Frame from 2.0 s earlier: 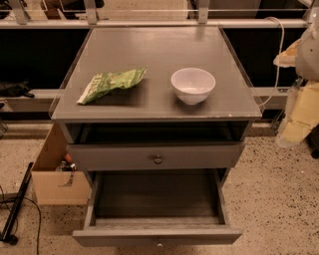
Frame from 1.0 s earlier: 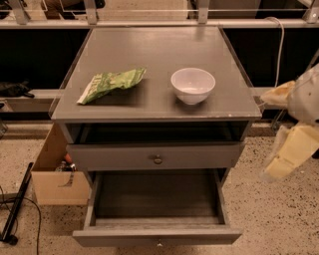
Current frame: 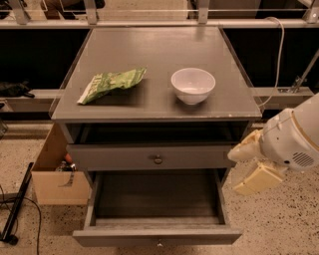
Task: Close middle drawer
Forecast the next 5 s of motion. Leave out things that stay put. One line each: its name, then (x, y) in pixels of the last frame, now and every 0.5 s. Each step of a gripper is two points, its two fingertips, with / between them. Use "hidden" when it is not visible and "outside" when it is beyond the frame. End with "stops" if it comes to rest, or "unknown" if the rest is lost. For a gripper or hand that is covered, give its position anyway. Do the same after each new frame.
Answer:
robot gripper with yellow fingers: (229, 156)/(234, 189) (228, 181)/(231, 190) (227, 189)/(230, 198) (222, 197)/(224, 204) (213, 212)/(216, 218) (212, 226)/(214, 232) (212, 230)/(214, 236) (209, 236)/(211, 242) (207, 246)/(209, 252) (206, 249)/(208, 253) (202, 250)/(204, 253)

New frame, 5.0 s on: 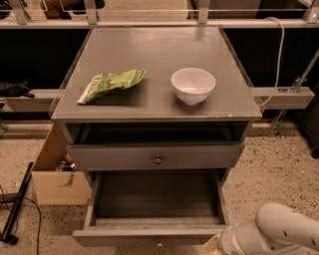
gray wooden drawer with metal knob: (158, 204) (158, 204) (158, 204) (158, 204) (158, 201) (158, 196) (158, 192) (158, 190) (158, 187) stops
robot gripper with yellow fingers: (202, 250)/(204, 253) (195, 248)/(197, 253) (188, 246)/(190, 251) (188, 243)/(190, 248) (189, 238)/(189, 249) (191, 232)/(188, 252) (193, 226)/(187, 253) (187, 231)/(183, 253) (181, 237)/(178, 250) (186, 230)/(188, 234) (191, 227)/(193, 231)

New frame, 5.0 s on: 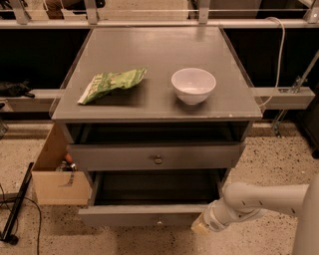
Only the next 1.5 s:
gray wooden drawer with metal knob: (158, 187) (158, 186) (157, 181) (157, 176)
robot gripper with yellow fingers: (191, 227)/(193, 231) (191, 229)/(193, 233) (189, 217)/(186, 231) (188, 203)/(180, 228)

